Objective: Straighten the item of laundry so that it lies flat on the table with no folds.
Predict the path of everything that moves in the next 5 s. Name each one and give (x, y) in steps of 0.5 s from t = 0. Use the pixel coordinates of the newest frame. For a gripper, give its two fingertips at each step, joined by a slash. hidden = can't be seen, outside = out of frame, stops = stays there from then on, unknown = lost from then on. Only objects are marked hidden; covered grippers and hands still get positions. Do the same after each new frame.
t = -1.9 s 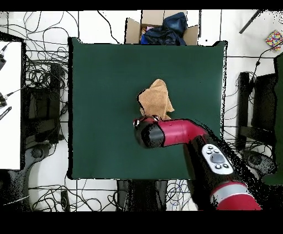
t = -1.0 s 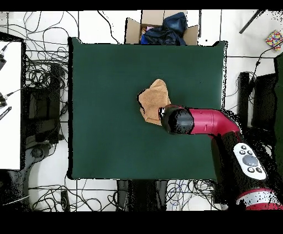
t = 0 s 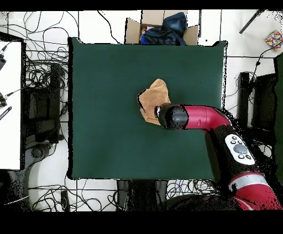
tan towel: (156, 104) (156, 103) (154, 103) (151, 102) (147, 103) (145, 105) (143, 108) (144, 107) stops
gripper: (158, 109)/(166, 108) (158, 108)/(165, 107) (155, 107)/(162, 106) (147, 107)/(155, 105) (141, 109)/(148, 106) (131, 115)/(139, 113) (122, 123)/(128, 121) (126, 124)/(126, 124) (124, 127)/(129, 126) (124, 127)/(131, 125) (139, 125)/(147, 124)

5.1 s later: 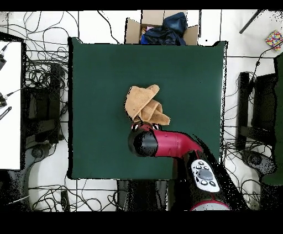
gripper: (141, 124)/(149, 124) (147, 118)/(156, 117) (142, 115)/(150, 114) (135, 110)/(143, 109) (134, 105)/(142, 103) (137, 104)/(145, 101) (143, 113)/(151, 109) (149, 121)/(157, 117) (145, 122)/(153, 118) (138, 125)/(145, 120) (137, 124)/(144, 119)

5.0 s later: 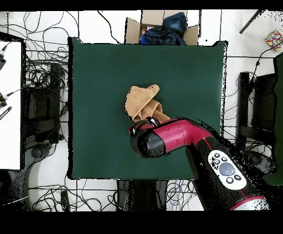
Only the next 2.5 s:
gripper: (137, 124)/(144, 119) (136, 118)/(143, 113) (134, 114)/(141, 109) (135, 113)/(142, 109) (137, 115)/(144, 111) (139, 116)/(146, 111)

